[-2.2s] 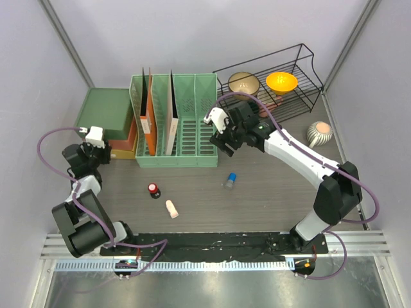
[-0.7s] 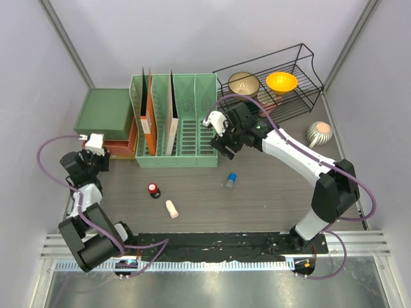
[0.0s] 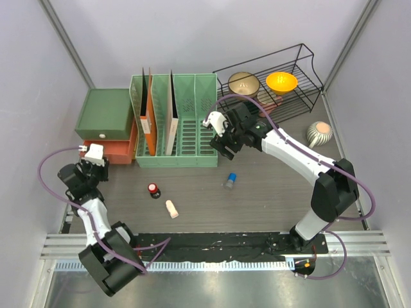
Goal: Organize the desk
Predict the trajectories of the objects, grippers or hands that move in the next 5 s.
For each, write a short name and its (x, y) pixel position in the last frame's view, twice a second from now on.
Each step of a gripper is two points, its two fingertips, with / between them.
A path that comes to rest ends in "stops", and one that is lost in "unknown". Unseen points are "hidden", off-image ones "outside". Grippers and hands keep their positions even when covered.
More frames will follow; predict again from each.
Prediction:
robot's left gripper: (103, 160)/(108, 161) (104, 166)/(108, 167) (98, 166)/(114, 169) (100, 171)/(121, 178) (112, 183)/(130, 193) (118, 178)/(130, 193) (140, 180)/(149, 196) (144, 178)/(153, 192) (149, 180)/(156, 193) (153, 183)/(158, 192) (153, 185)/(157, 192)
robot's right gripper: (223, 154)/(231, 139) (223, 156)/(231, 140) (223, 157)/(231, 142) (223, 158)/(231, 143) (223, 159)/(231, 144) (224, 161)/(231, 146) stops

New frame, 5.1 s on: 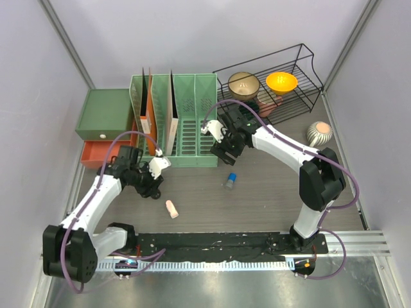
red and black stamp: (154, 191) (152, 180) hidden (117, 152) (110, 148) (110, 149) (110, 151) (110, 155) (108, 155) (104, 156) (100, 157)
robot's left gripper: (153, 186)/(157, 192) (146, 174)/(152, 181) (130, 164)/(138, 169) (107, 148)/(117, 150) (101, 144)/(111, 145) (101, 144)/(110, 145) (101, 146)/(110, 147) (93, 146)/(112, 148) (86, 147)/(106, 148) (80, 148)/(100, 148) (76, 149)/(96, 150)

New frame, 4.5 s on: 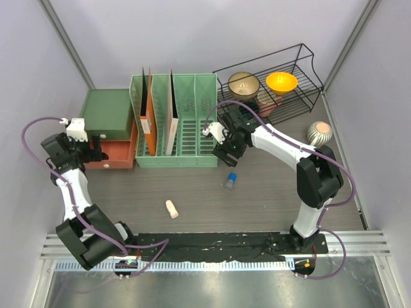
red and black stamp: (103, 156) (100, 157) hidden hidden hidden (116, 158) hidden hidden hidden hidden hidden
robot's left gripper: (80, 148)/(100, 148) (76, 149)/(96, 150) (83, 150)/(100, 151) (93, 153)/(107, 154) (101, 150)/(115, 153) (108, 148)/(122, 152) (121, 142)/(138, 151) (130, 153)/(147, 166) (130, 155)/(147, 168) (130, 158)/(147, 171) (130, 160)/(147, 174)
robot's right gripper: (229, 165)/(236, 150) (228, 165)/(236, 150) (229, 165)/(236, 151) (229, 165)/(236, 151) (229, 166)/(236, 151) (229, 166)/(236, 151) (230, 167)/(237, 152) (234, 181)/(235, 159) (238, 188)/(233, 166) (236, 191)/(226, 173) (228, 186)/(223, 175)

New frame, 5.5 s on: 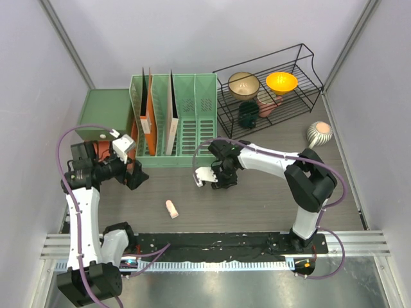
blue and grey stamp: hidden (197, 158) (192, 137) (192, 127) (191, 128) stops
robot's left gripper: (133, 161)/(149, 175) (155, 162)/(165, 180) (173, 142)/(181, 161) (185, 129)/(191, 148) (191, 124)/(197, 142) (192, 124)/(197, 140) (193, 127)/(197, 139) (194, 129)/(198, 140) (196, 132)/(198, 138) stops
robot's right gripper: (225, 187)/(222, 180) (198, 167)/(197, 159) (188, 137)/(188, 131) (189, 127)/(188, 121) (187, 131)/(187, 126) (187, 133)/(186, 127) (187, 133)/(186, 127) (187, 132)/(186, 126) (187, 132)/(186, 126) (188, 137)/(188, 121) (193, 144)/(193, 126)

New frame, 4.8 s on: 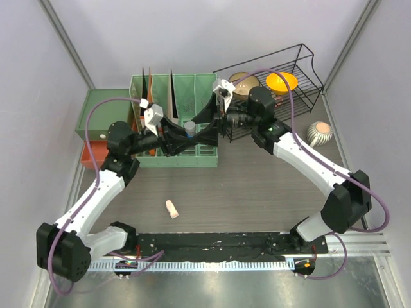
blue and grey stamp: (191, 131) (184, 132) (160, 137) (129, 146) (111, 149) (109, 149) (108, 148) (111, 150) (114, 152) stops
robot's left gripper: (196, 134)/(198, 140) (190, 131)/(193, 137) (163, 140)/(167, 146) (125, 148)/(131, 153) (109, 154)/(115, 157) (106, 151)/(111, 154) (105, 152)/(110, 155) (104, 151)/(111, 155) (101, 148)/(112, 154) (97, 140)/(111, 147) (100, 140)/(114, 146)
robot's right gripper: (190, 140)/(191, 122) (198, 146)/(198, 125) (204, 150)/(205, 130) (209, 152)/(211, 133) (211, 153)/(213, 134) (211, 154)/(212, 135) (212, 156)/(213, 137) stops

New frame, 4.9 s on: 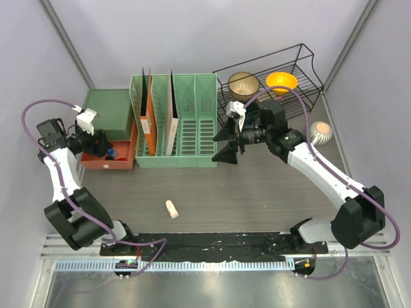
blue and grey stamp: (112, 153) hidden (112, 154) (111, 154) (110, 153) (103, 156) (101, 157) hidden hidden (101, 157) hidden
robot's left gripper: (99, 138)/(112, 144) (105, 146)/(118, 152) (101, 143)/(115, 147) (98, 142)/(112, 146) (93, 141)/(108, 144) (83, 144)/(99, 146) (82, 145)/(98, 148) (92, 159)/(109, 164) (96, 171)/(112, 174) (96, 174)/(110, 175) (100, 168)/(111, 169)
robot's right gripper: (212, 158)/(213, 140) (212, 159)/(213, 140) (212, 160)/(213, 141) (213, 160)/(213, 142) (213, 161)/(214, 143) (213, 162)/(214, 143) (213, 161)/(214, 143) (216, 158)/(218, 141) (216, 161)/(220, 144) stops

